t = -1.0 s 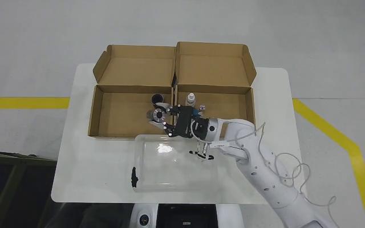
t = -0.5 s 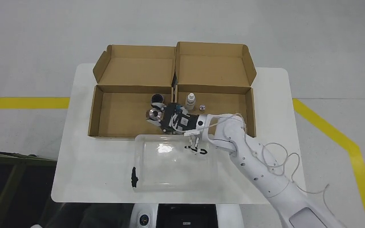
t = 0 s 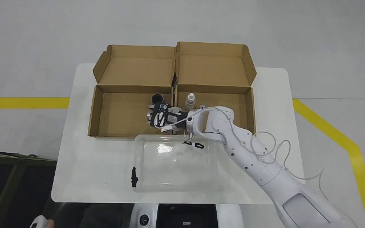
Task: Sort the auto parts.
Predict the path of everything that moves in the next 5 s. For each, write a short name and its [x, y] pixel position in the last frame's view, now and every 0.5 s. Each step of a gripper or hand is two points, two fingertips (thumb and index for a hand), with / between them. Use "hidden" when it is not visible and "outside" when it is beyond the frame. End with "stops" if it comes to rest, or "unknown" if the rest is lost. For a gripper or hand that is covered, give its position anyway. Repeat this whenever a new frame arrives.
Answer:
human hand: [51, 220]/[31, 227] [53, 214]/[30, 226] [55, 210]/[33, 223] [56, 208]/[36, 220] [56, 208]/[36, 221] [55, 209]/[34, 223] outside outside outside outside outside
robot's right gripper: [147, 121]/[150, 110] [148, 123]/[150, 112] [149, 124]/[151, 114] [150, 123]/[151, 113] [151, 124]/[152, 112] [146, 125]/[148, 110] [137, 117]/[140, 98] [148, 125]/[154, 104] [187, 132]/[197, 112] [234, 139]/[260, 112] [251, 144]/[284, 115]

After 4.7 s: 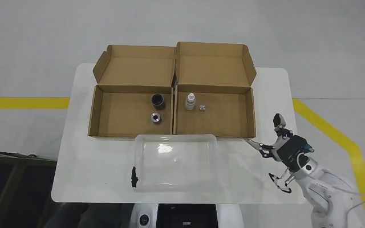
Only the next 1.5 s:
robot's right gripper: [244, 142]/[273, 115] [252, 144]/[286, 115] stops

